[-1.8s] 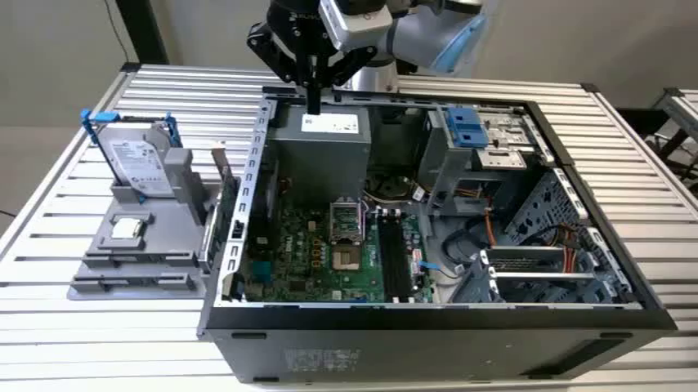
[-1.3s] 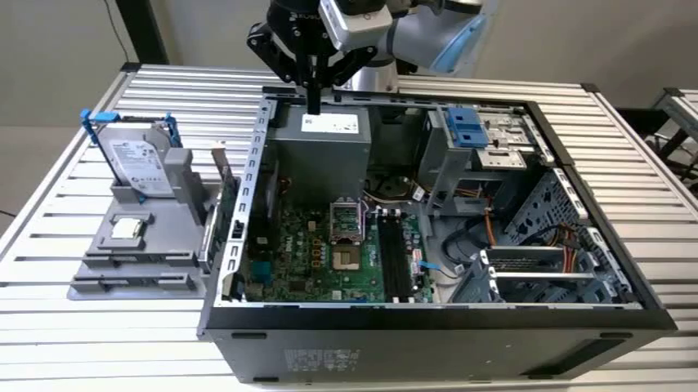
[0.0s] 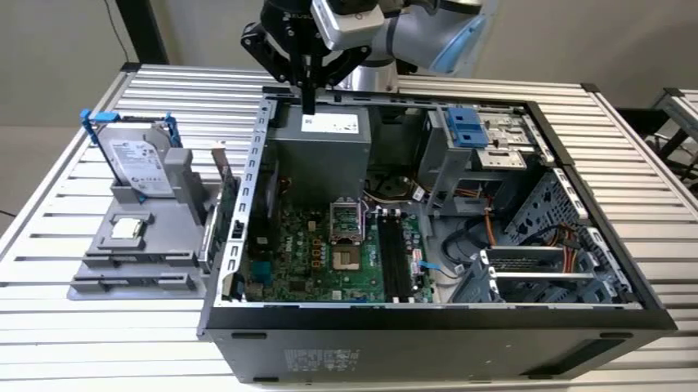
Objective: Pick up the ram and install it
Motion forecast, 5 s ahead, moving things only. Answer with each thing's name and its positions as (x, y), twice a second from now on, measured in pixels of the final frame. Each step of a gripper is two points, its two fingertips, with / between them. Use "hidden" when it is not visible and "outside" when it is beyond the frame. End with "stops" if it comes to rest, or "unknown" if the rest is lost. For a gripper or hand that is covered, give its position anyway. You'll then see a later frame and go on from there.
gripper: (310, 110)/(310, 110) (304, 110)/(304, 110) (300, 109)/(300, 109) (295, 109)/(295, 109) (290, 109)/(290, 109) (285, 109)/(285, 109) (279, 109)/(279, 109) (270, 108)/(270, 108) (260, 108)/(260, 108) (250, 108)/(250, 108) (241, 107)/(241, 107)

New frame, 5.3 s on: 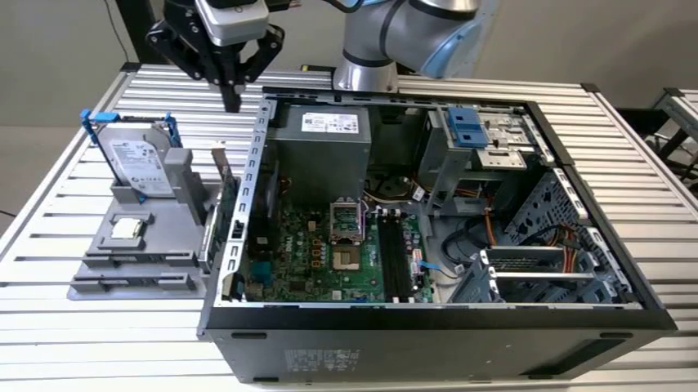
gripper: (236, 107)/(236, 107) (228, 107)/(228, 107) (218, 107)/(218, 107) (209, 107)/(209, 107) (199, 106)/(199, 106) (191, 106)/(191, 106) (181, 106)/(181, 106) (169, 105)/(169, 105) (156, 105)/(156, 105) (142, 104)/(142, 104) (129, 104)/(129, 104)

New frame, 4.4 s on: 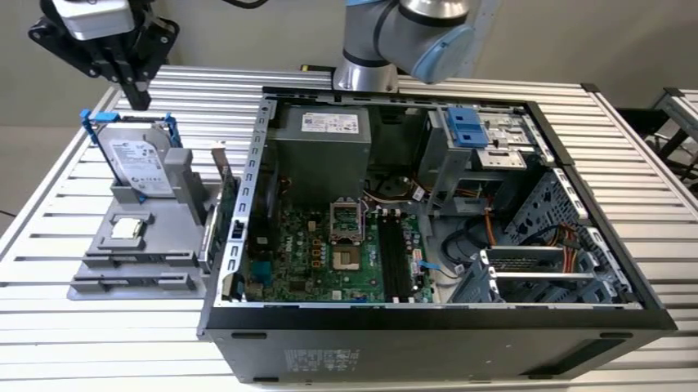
gripper: (145, 105)/(145, 105) (132, 104)/(132, 104) (119, 104)/(119, 104) (107, 103)/(107, 103) (95, 103)/(95, 103) (92, 103)/(92, 103) (89, 109)/(89, 109) (84, 117)/(84, 117) (80, 125)/(80, 125) (76, 132)/(76, 132) (71, 141)/(71, 141)

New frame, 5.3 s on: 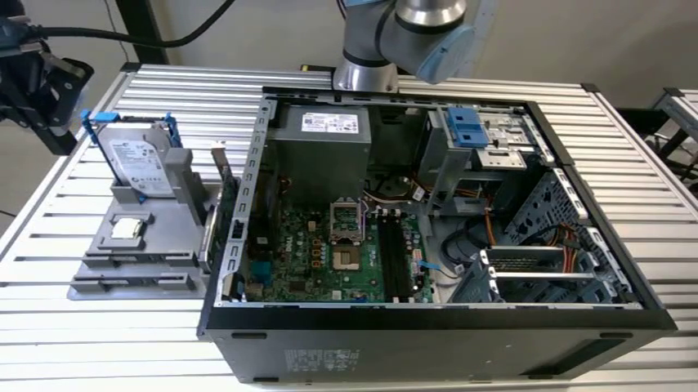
gripper: (68, 147)/(68, 147) (63, 158)/(63, 158) (57, 170)/(57, 170) stops

